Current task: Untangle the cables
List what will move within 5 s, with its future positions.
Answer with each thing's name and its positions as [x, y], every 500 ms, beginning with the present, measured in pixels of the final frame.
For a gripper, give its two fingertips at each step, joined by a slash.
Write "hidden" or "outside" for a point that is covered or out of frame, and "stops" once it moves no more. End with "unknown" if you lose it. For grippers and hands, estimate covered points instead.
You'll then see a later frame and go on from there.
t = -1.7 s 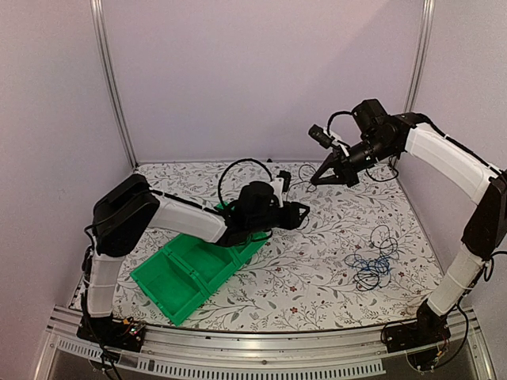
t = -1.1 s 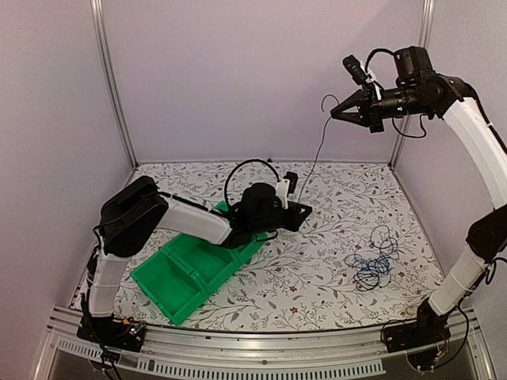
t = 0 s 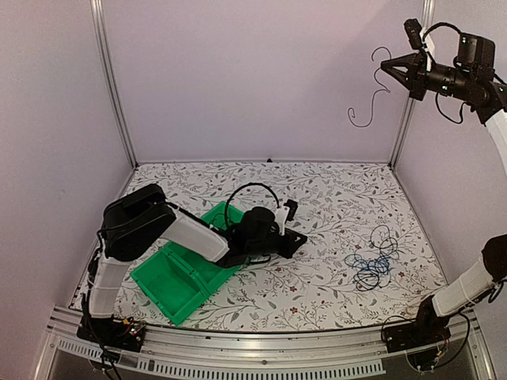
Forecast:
thin black cable: [372, 93] [343, 139] [298, 166] [252, 179] [231, 200] [231, 224] [230, 229] [228, 228] stops
robot's left gripper: [306, 239]/[306, 239] [293, 211]/[303, 215] [232, 189]/[249, 192] [168, 190]/[190, 189] [158, 197]/[179, 195] [155, 203]/[177, 201] [154, 206]/[175, 204] [156, 207]/[177, 205] [156, 207]/[177, 205] [158, 209]/[179, 207] [168, 205]/[189, 205]
robot's right gripper: [382, 66]/[383, 66] [361, 110]/[362, 110] [304, 121]/[304, 121] [256, 136]/[256, 136] [233, 170]/[233, 170] [233, 214]/[233, 214] [232, 230]/[232, 229] [220, 234]/[220, 234] [231, 233]/[231, 233] [236, 234]/[238, 230] [253, 224]/[258, 213]

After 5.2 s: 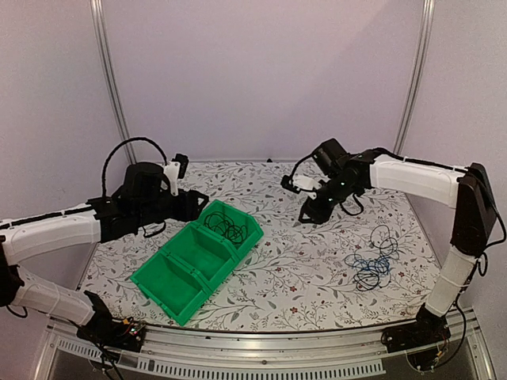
thin black cable: [383, 248] [383, 248] [382, 247] [377, 233] [359, 194] [352, 190] [368, 160] [390, 121] [355, 143] [324, 167] [260, 183]
thin blue cable: [372, 264] [372, 264] [372, 264] [371, 264] [364, 263] [354, 261] [356, 260] [355, 259] stops
robot's left gripper: [192, 197]/[209, 200] [263, 211]/[277, 221] [272, 220]/[285, 230] [285, 213]/[300, 222] [326, 202]/[342, 214] [335, 203]/[349, 211] [351, 231]/[353, 232] [345, 246]/[352, 253] [321, 208]/[336, 218] [251, 202]/[273, 211] [173, 172]/[196, 171]
robot's right gripper: [301, 220]/[307, 210] [382, 222]/[391, 213] [382, 229]/[389, 220] [381, 200]/[381, 200] [371, 153]/[372, 153] [363, 145]/[363, 144] [379, 94]/[379, 93] [394, 51]/[394, 51] [370, 93]/[370, 93] [328, 111]/[328, 111] [252, 132]/[252, 132]

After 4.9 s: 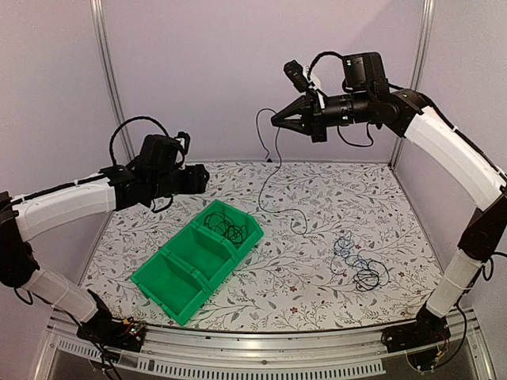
thin black cable: [277, 174] [210, 207] [206, 221] [192, 217] [186, 220] [192, 240] [200, 252] [200, 253] [204, 259] [207, 264] [207, 264]
robot's left gripper: [188, 178]/[210, 177] [137, 178]/[159, 178] [134, 173]/[154, 171] [135, 174]/[155, 172] [137, 174]/[156, 172] [137, 174]/[156, 172] [138, 174]/[157, 172] [138, 174]/[157, 172] [139, 174]/[157, 173] [151, 174]/[167, 175] [202, 204]/[217, 214]
robot's right gripper: [272, 123]/[272, 122] [205, 156]/[206, 156] [193, 181]/[193, 180] [181, 173]/[181, 172] [172, 174]/[173, 173] [189, 216]/[189, 216] [200, 236]/[200, 236] [201, 236]/[201, 235] [201, 253]/[203, 239] [211, 239]/[212, 218] [292, 220]/[296, 204]

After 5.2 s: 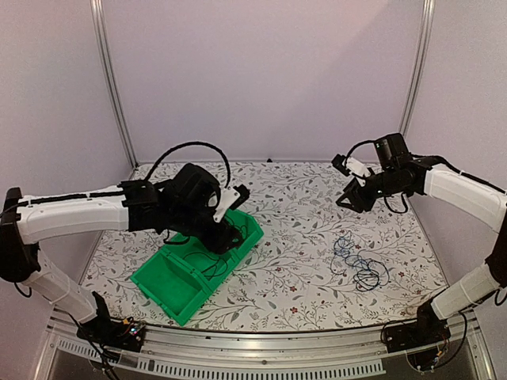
thin black cable: [368, 277] [368, 277] [368, 277] [368, 277] [368, 275] [368, 268] [367, 261] [364, 250] [358, 234] [356, 224] [355, 199]
robot's left gripper: [228, 229]/[242, 243] [290, 244]/[302, 258] [297, 246]/[309, 260] [295, 244]/[307, 257] [292, 245]/[304, 258] [289, 248]/[301, 260] [291, 246]/[303, 259] [312, 231]/[325, 247] [345, 213]/[358, 228] [356, 226]/[360, 231] [349, 229]/[350, 229]
robot's right gripper: [336, 204]/[343, 193] [374, 239]/[380, 228] [388, 270]/[391, 260] [377, 262]/[379, 254] [373, 268]/[373, 259] [369, 268]/[369, 260] [374, 260]/[374, 259] [372, 223]/[372, 223] [365, 213]/[365, 213] [359, 202]/[360, 201] [365, 153]/[365, 152]

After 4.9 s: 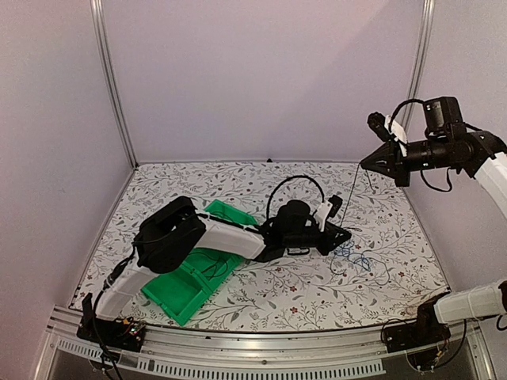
thin black cable: [353, 207] [361, 175] [339, 149] [324, 188] [315, 221] [314, 229] [314, 228] [313, 225] [314, 222] [316, 221] [320, 229]
robot's left gripper: [348, 235]/[349, 235] [344, 229]/[347, 232] [318, 252]/[323, 256] [303, 232]/[311, 238] [280, 225]/[292, 230] [289, 236]/[301, 242] [283, 244]/[296, 250] [291, 239]/[303, 245] [298, 236]/[310, 241] [306, 236]/[310, 238] [311, 236]/[312, 236]
robot's right gripper: [362, 165]/[362, 165] [377, 104]/[377, 104] [372, 105]/[372, 105] [352, 161]/[352, 161] [330, 186]/[330, 186] [327, 193]/[327, 193] [327, 193]/[327, 192] [326, 184]/[326, 183] [326, 180]/[326, 180] [325, 181]/[325, 181] [331, 180]/[337, 175]

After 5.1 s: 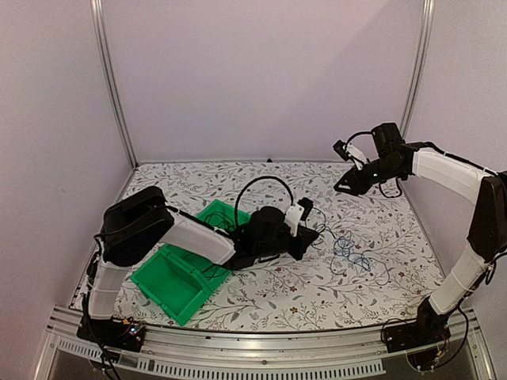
thin black cable: [321, 230] [324, 236] [326, 237] [327, 238] [326, 236] [323, 239] [323, 239] [327, 236] [330, 235] [334, 234] [334, 189]
robot's left gripper: [316, 234]/[316, 234] [324, 245]/[324, 245] [326, 245]/[326, 245] [325, 245]/[326, 245] [324, 236]/[327, 239] [320, 220]/[324, 221] [304, 226]/[311, 227] [313, 220]/[324, 225] [317, 224]/[325, 228] [324, 219]/[328, 221] [310, 220]/[318, 221]
robot's right gripper: [335, 188]/[341, 183] [338, 222]/[339, 216] [332, 239]/[332, 232] [331, 240]/[331, 238] [329, 238]/[329, 238] [327, 237]/[327, 237] [328, 233]/[328, 233] [327, 231]/[327, 231] [329, 226]/[329, 226] [328, 225]/[328, 225] [341, 161]/[341, 161]

